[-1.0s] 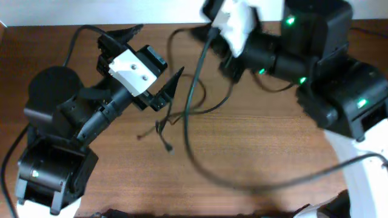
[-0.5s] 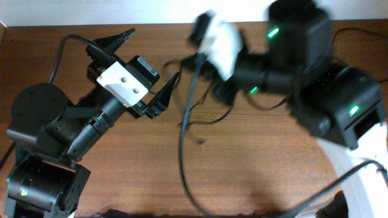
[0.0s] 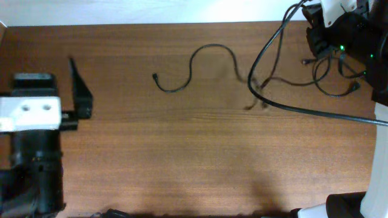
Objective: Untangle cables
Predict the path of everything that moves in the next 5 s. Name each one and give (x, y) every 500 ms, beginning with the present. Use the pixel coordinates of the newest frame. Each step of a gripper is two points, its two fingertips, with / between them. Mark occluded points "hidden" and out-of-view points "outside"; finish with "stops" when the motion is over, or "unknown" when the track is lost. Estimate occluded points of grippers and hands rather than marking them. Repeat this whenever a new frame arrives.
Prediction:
black cable with silver plug: (297, 82) (309, 97) (327, 65) (363, 98) (369, 113) stops
thin black cable: (209, 74) (215, 76) (227, 86) (227, 86) (227, 86) (227, 86) (227, 86) (302, 68) (381, 132) (375, 110) (374, 113)
robot's left gripper: outside/(75, 59) (193, 50)/(208, 80) (198, 57)/(207, 93) (171, 49)/(191, 90) (170, 49)/(191, 90) (146, 47)/(176, 87) (141, 58)/(171, 95) (138, 64)/(169, 102) (147, 64)/(175, 100) (148, 66)/(176, 102) outside
robot's right gripper: (305, 11)/(305, 11) (324, 25)/(324, 25) (369, 1)/(369, 1) outside outside (245, 20)/(272, 6) (224, 77)/(247, 73) (260, 36)/(260, 36) outside outside outside

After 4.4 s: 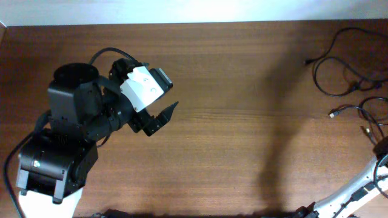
robot's left gripper: (148, 66)/(176, 102) outside outside/(66, 122) outside/(78, 122) outside/(79, 123) (66, 128)/(124, 135) (111, 130)/(144, 137) (98, 136)/(130, 132) stops
robot's right gripper: outside outside (367, 145)/outside (280, 136)/(311, 134) (280, 141)/(311, 140) (280, 141)/(311, 140) (280, 141)/(311, 140) (280, 141)/(311, 140) (294, 115)/(333, 111) (281, 132)/(313, 130) (281, 132)/(313, 130)

